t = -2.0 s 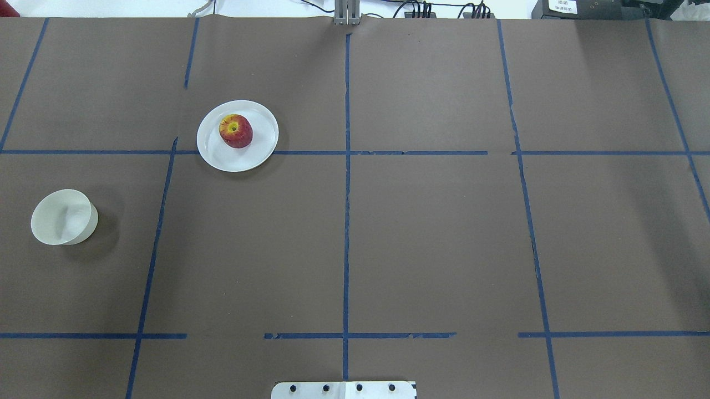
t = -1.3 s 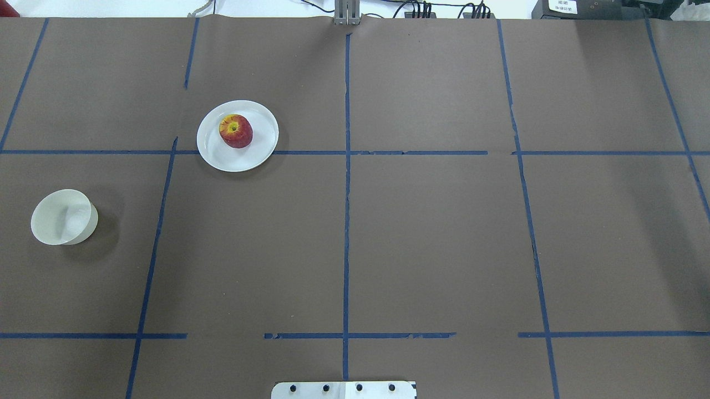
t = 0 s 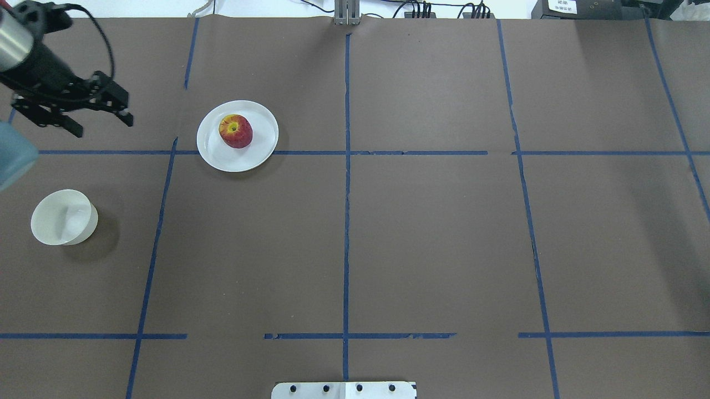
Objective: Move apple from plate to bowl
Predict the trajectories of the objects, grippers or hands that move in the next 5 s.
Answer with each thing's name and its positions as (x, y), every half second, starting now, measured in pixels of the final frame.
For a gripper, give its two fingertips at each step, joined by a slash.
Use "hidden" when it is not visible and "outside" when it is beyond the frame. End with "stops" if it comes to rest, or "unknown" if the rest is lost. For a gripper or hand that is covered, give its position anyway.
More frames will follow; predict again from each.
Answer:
red-yellow apple: (235, 131) (235, 131) (235, 131) (236, 131) (237, 131) (240, 131) (199, 124) (133, 156) (66, 207) (68, 215) (63, 222)
robot's left gripper: (86, 131)/(133, 121) (168, 137)/(211, 130) (193, 129)/(232, 121) (212, 123)/(250, 116) (219, 134)/(256, 128) (227, 136)/(255, 131) (184, 123)/(214, 115) (79, 181)/(113, 179) (55, 212)/(87, 210) (62, 221)/(92, 219) (53, 227)/(84, 226)

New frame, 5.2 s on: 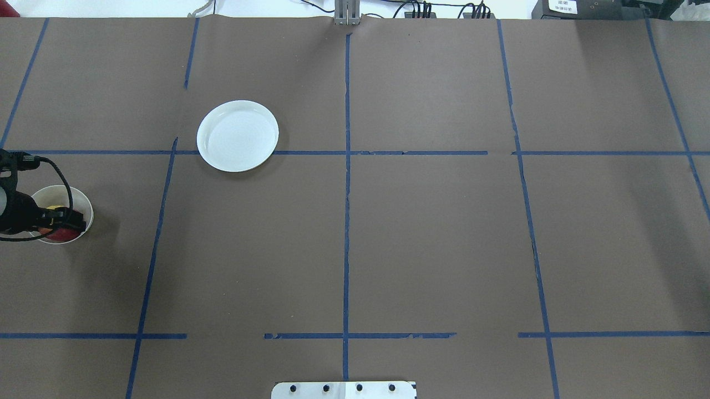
robot's left gripper: (51, 228)/(83, 226) (44, 226)/(85, 224) outside/(18, 224) outside outside outside outside outside outside stops

